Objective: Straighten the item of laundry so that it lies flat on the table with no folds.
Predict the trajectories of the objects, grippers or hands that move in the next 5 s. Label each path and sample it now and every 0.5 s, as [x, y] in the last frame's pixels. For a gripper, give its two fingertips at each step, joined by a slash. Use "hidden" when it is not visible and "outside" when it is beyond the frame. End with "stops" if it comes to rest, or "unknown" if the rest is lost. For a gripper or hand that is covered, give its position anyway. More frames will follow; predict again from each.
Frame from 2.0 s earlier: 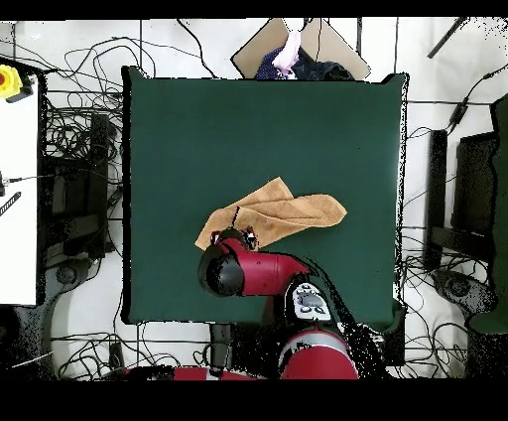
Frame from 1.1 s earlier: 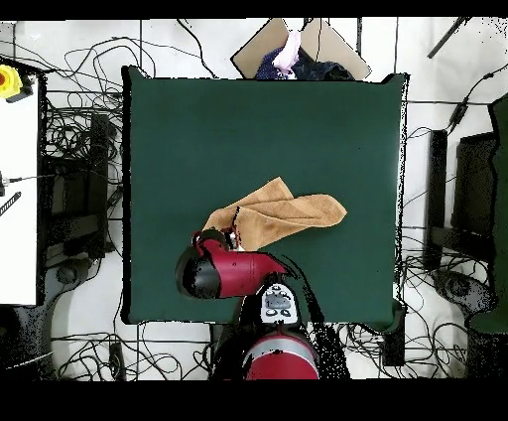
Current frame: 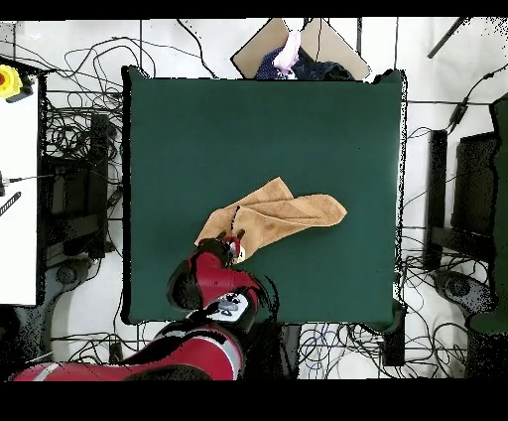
tan towel: [267, 217] [267, 217] [267, 217] [268, 217] [268, 217] [268, 221] [270, 231] [276, 248] [281, 261] stops
robot gripper: [223, 234]/[242, 231] [233, 232]/[254, 230] [239, 231]/[259, 231] [252, 234]/[259, 234] [254, 231]/[261, 232] [264, 248]/[271, 249] [270, 271]/[277, 272] [288, 305]/[294, 307] [304, 334]/[310, 335] [304, 334]/[310, 335] [301, 330]/[307, 332]

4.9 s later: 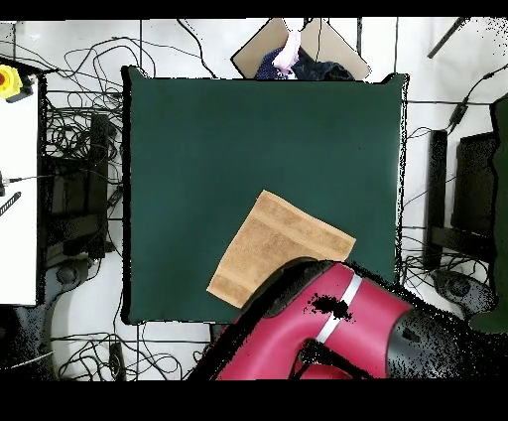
robot gripper: [302, 332]/[308, 334] [297, 326]/[305, 327] [291, 325]/[306, 328] [281, 337]/[300, 339] [261, 343]/[282, 345] [247, 319]/[268, 320] [240, 289]/[262, 291] [246, 255]/[268, 257] [253, 221]/[274, 223] [256, 202]/[276, 203] [256, 204]/[275, 206]

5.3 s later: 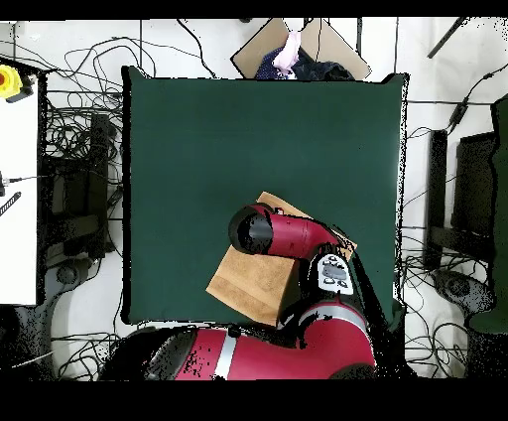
tan towel: [281, 263] [281, 263] [280, 260] [273, 255] [256, 240] [243, 226] stops
robot gripper: [256, 207]/[275, 209] [258, 208]/[276, 209] [262, 207]/[272, 208] [242, 201]/[248, 203] [213, 192]/[220, 193] [192, 183]/[202, 184] [190, 178]/[208, 180] [197, 174]/[217, 175] [223, 170]/[244, 171] [245, 176]/[265, 176] [266, 185]/[285, 186]

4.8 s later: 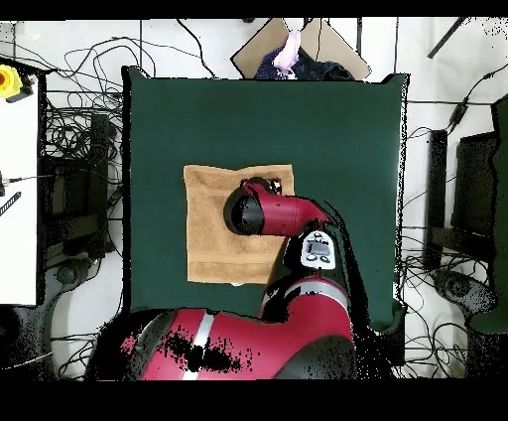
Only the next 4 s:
robot gripper: [255, 184]/[274, 184] [283, 187]/[303, 187] [281, 192]/[301, 193] [267, 197]/[286, 199] [260, 196]/[279, 197] [259, 192]/[277, 192] [262, 190]/[280, 189] [275, 189]/[293, 188] [294, 190]/[313, 188]

